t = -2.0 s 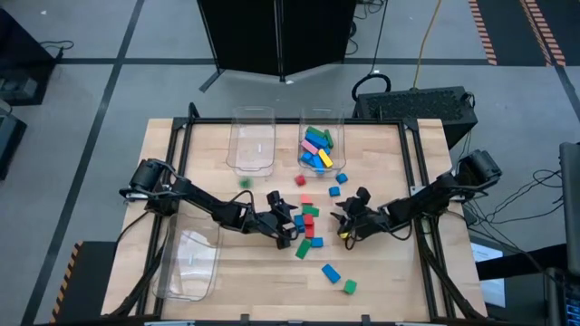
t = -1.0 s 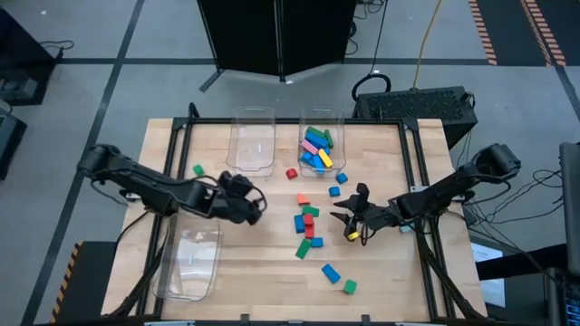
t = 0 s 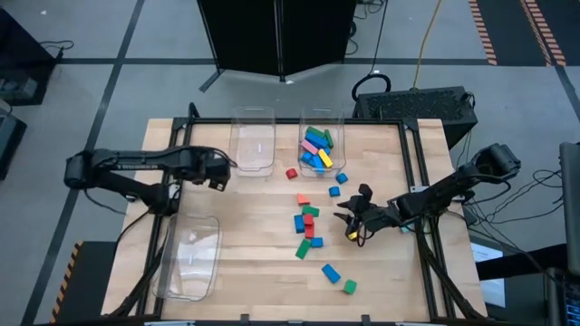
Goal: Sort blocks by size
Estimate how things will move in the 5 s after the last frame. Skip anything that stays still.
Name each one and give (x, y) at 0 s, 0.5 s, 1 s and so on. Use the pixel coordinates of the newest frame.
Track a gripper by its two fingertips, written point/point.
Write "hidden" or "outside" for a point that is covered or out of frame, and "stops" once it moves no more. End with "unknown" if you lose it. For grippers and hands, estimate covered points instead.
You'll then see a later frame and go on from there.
robot's left gripper: (196, 172)/(213, 179) (190, 168)/(207, 172) (191, 163)/(208, 167) (193, 167)/(209, 169) (192, 174)/(208, 175) (194, 170)/(209, 170) (198, 169)/(205, 169) (195, 164)/(202, 165) (210, 149)/(216, 150) (227, 135)/(233, 138) (241, 131)/(246, 134)

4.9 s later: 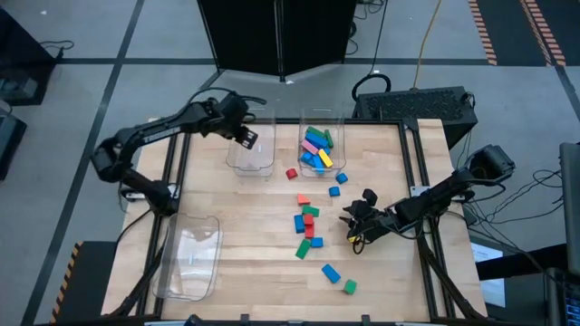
small blue cube: (334, 191) (334, 191) (334, 191) (334, 191) (334, 191) (334, 191) (334, 191) (334, 191) (334, 191) (331, 196) (325, 206)
robot's left gripper: (240, 131)/(245, 135) (247, 137)/(252, 140) (248, 137)/(255, 140) (248, 136)/(254, 139) (247, 135)/(257, 142) (260, 132)/(267, 143) (282, 161)/(285, 175) (284, 175)/(286, 189) (288, 183)/(288, 198) (287, 187)/(288, 202) (298, 204)/(296, 219)
robot's right gripper: (339, 217)/(342, 210) (340, 217)/(343, 210) (340, 217)/(343, 210) (340, 217)/(343, 210) (340, 217)/(343, 210) (340, 216)/(343, 208) (343, 210)/(344, 203) (334, 199)/(335, 186) (334, 197)/(335, 184) (333, 198)/(333, 189) (325, 212)/(325, 205)

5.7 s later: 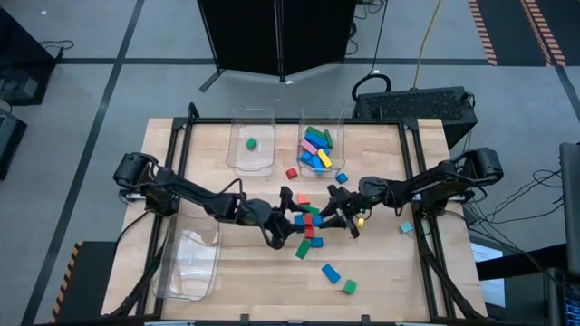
small blue cube: (317, 220) (313, 221) (312, 222) (313, 223) (301, 204) (286, 178) hidden hidden hidden hidden hidden
robot's left gripper: (310, 211)/(307, 226) (319, 215)/(315, 229) (320, 214)/(316, 228) (318, 219)/(316, 224) (316, 210)/(316, 216) (291, 176)/(291, 181) (257, 146)/(259, 151) (249, 139)/(251, 143) (246, 144)/(249, 149) (244, 140)/(252, 150) (256, 139)/(263, 151)

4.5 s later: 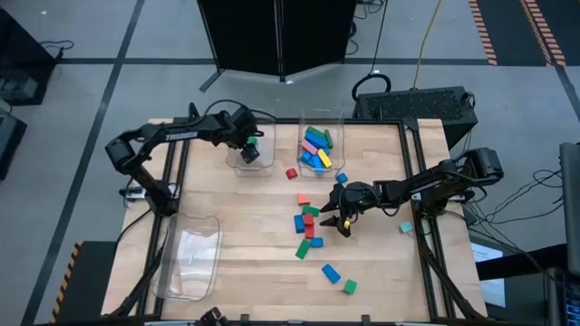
small green cube: (251, 142) hidden (251, 142) (251, 142) (244, 144) (240, 145) (241, 144) (242, 144) (242, 144) (242, 145) hidden
robot's left gripper: (244, 139)/(252, 150) (258, 140)/(264, 153) (280, 164)/(286, 177) (292, 173)/(298, 186) (289, 168)/(296, 181) (287, 164)/(295, 178) (292, 163)/(298, 179) (291, 162)/(297, 177) (289, 164)/(295, 178) (292, 170)/(294, 176) (294, 179)/(295, 186)

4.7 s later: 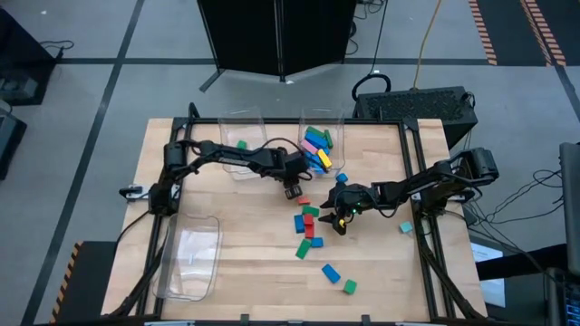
robot's left gripper: (293, 174)/(295, 180) (295, 180)/(296, 187) (272, 151)/(275, 158) (249, 130)/(253, 136) (240, 139)/(244, 144) (237, 136)/(245, 145) (234, 121)/(243, 128) (235, 112)/(244, 120) (237, 109)/(246, 117) (257, 110)/(263, 118) (288, 142)/(291, 153)
robot's right gripper: (318, 219)/(320, 208) (317, 215)/(320, 205) (317, 218)/(319, 207) (318, 220)/(320, 209) (319, 220)/(320, 209) (320, 221)/(322, 210) (320, 221)/(322, 210) (320, 221)/(322, 210) (320, 220)/(322, 208) (330, 208)/(334, 197) (340, 184)/(348, 175)

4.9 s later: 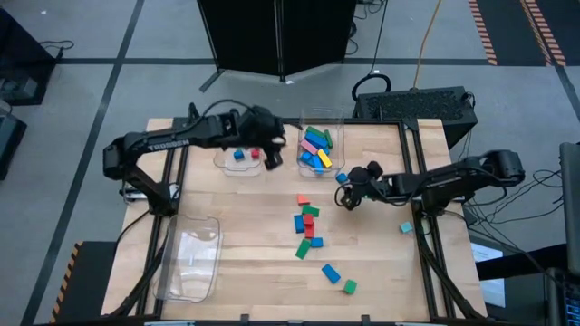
small blue cube: (342, 178) (341, 178) (341, 178) (340, 188) (330, 206) (322, 215) (322, 218) (322, 220) (317, 212) (295, 179) hidden
robot's left gripper: (282, 135)/(286, 145) (294, 149)/(297, 163) (293, 158)/(296, 171) (300, 177)/(301, 190) (305, 198)/(303, 212) (314, 206)/(310, 219) (326, 213)/(322, 225) (326, 216)/(323, 223) (323, 207)/(322, 212) (299, 178)/(300, 183) (262, 137)/(265, 141)
robot's right gripper: (341, 186)/(349, 177) (338, 182)/(348, 171) (338, 182)/(346, 175) (339, 189)/(345, 183) (324, 214)/(325, 206) (320, 221)/(320, 213) (320, 222)/(319, 215) (320, 224)/(319, 216) (320, 223)/(319, 214) (322, 222)/(322, 211) (324, 223)/(324, 213)

